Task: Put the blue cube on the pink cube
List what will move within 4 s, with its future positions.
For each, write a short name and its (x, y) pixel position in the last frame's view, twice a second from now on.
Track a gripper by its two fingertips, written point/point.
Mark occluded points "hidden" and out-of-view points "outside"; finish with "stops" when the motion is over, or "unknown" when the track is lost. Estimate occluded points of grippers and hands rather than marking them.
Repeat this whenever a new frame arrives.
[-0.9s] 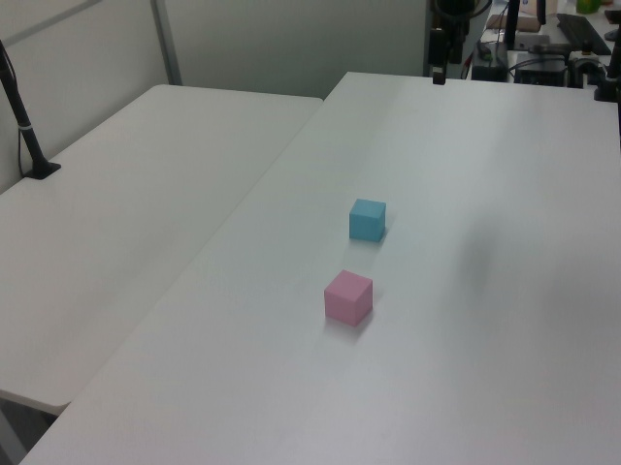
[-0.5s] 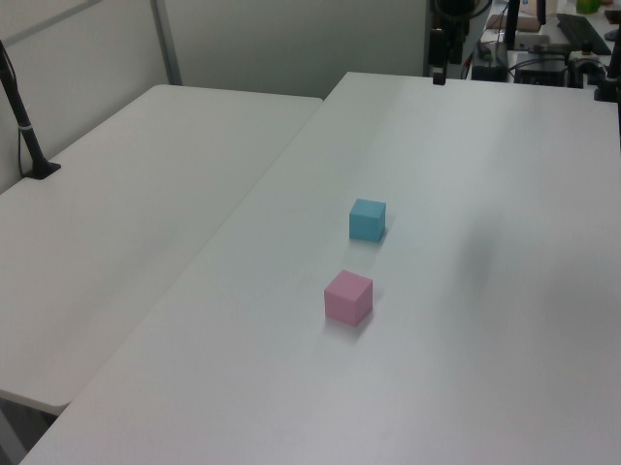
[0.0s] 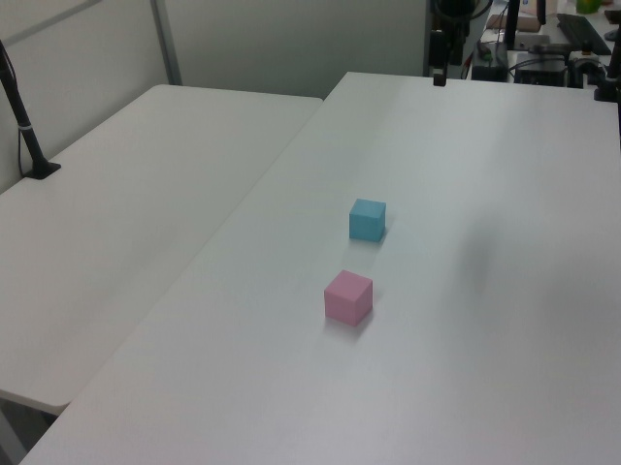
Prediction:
blue cube: (368, 220) (368, 220) (368, 220) (368, 220) (368, 217) (365, 222) (356, 262) (352, 273) (350, 272)
gripper: (455, 67)/(440, 87) (428, 105)/(415, 125) (388, 177)/(379, 200) (377, 198)/(369, 221) (369, 211)/(362, 228) (368, 208)/(361, 225) (363, 256)/(354, 278) (357, 239)/(342, 272) (377, 151)/(356, 178)

